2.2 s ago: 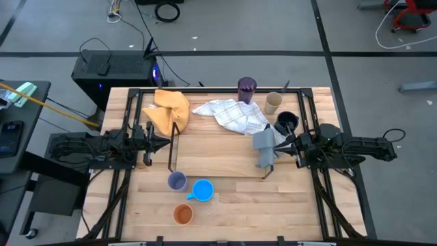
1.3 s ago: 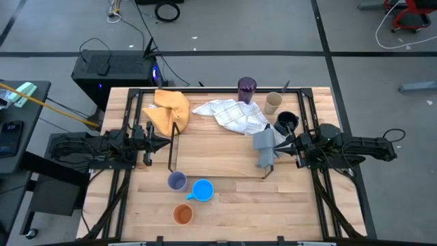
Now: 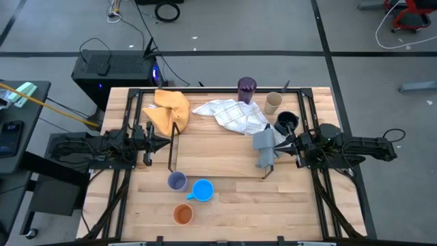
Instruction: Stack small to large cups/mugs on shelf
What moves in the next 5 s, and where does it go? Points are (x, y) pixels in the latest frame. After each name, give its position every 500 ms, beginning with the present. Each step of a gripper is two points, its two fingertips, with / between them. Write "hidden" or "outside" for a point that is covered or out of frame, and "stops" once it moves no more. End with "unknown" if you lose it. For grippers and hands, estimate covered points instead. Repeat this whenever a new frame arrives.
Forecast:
robot's right gripper: (275, 149)/(274, 147) (275, 149)/(274, 147) (277, 146)/(276, 144) (296, 121)/(295, 118) (261, 93)/(260, 90) (222, 84)/(222, 81) (228, 63)/(230, 61) (235, 65)/(236, 63) stops

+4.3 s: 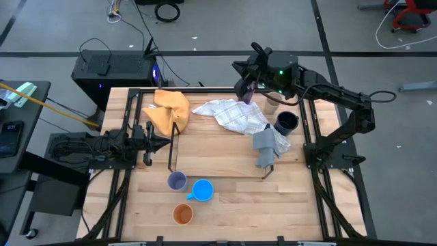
robot's left gripper: (171, 141)/(171, 142) (171, 140)/(171, 142) (156, 130)/(156, 131) (152, 113)/(151, 115) (167, 89)/(168, 92) (179, 83)/(181, 89) stops
robot's right gripper: (233, 64)/(235, 62) (232, 64)/(234, 62) (232, 64)/(234, 62) (250, 54)/(252, 53) (256, 57)/(257, 56) (252, 69)/(255, 65) (248, 81)/(253, 76) (250, 77)/(258, 71) (250, 83)/(258, 78) (247, 87)/(254, 83) (249, 84)/(250, 84)

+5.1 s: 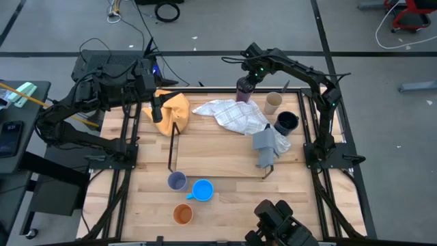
purple tumbler: (244, 90) (231, 89) (209, 104) (194, 130) (191, 119) (196, 126) (201, 132) (204, 132) (206, 129) (210, 127) (218, 125)
robot's left gripper: (179, 83)/(182, 91) (179, 83)/(182, 91) (178, 82)/(180, 90) (168, 76)/(170, 84) (164, 76)/(166, 85) stops
robot's right gripper: (249, 83)/(249, 83) (241, 64)/(241, 64) (213, 96)/(213, 96) (197, 118)/(197, 118) (196, 108)/(196, 108) (200, 112)/(200, 112) (205, 117)/(205, 117) (202, 118)/(202, 118) (206, 117)/(206, 116) (214, 116)/(214, 115) (219, 118)/(219, 118)

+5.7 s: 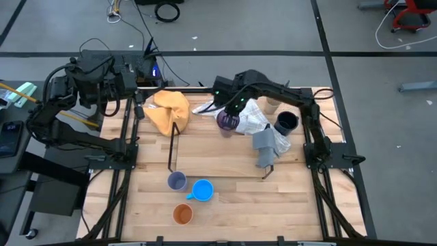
purple tumbler: (227, 124) (233, 128) (239, 132) (243, 134) stops
robot's right gripper: (229, 112)/(230, 112) (239, 113)/(239, 113) (249, 121)/(249, 121) (247, 124)/(247, 124) (249, 124)/(249, 124) (248, 126)/(248, 126) (248, 127)/(249, 125) (247, 129)/(250, 125) (246, 123)/(249, 119) (254, 110)/(258, 106) (268, 92)/(272, 89)

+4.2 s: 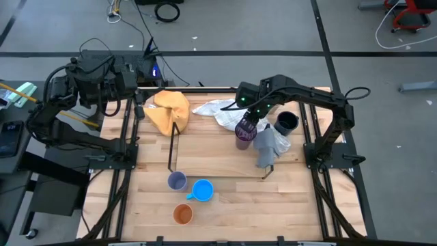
robot's left gripper: (164, 78)/(166, 88) (164, 78)/(166, 88) (164, 78)/(166, 88) (164, 78)/(166, 88) (164, 78)/(166, 88) (164, 78)/(166, 88) (172, 115)/(168, 125) (188, 173)/(184, 180) (180, 203)/(180, 210) (174, 208)/(177, 218) (175, 201)/(181, 208)
robot's right gripper: (248, 121)/(251, 117) (260, 98)/(264, 94) (268, 92)/(272, 89) (263, 97)/(267, 95) (265, 98)/(271, 95) (254, 85)/(260, 82) (283, 32)/(288, 30) (282, 39)/(287, 36) (284, 41)/(289, 38) (283, 52)/(287, 49) (278, 61)/(281, 58)

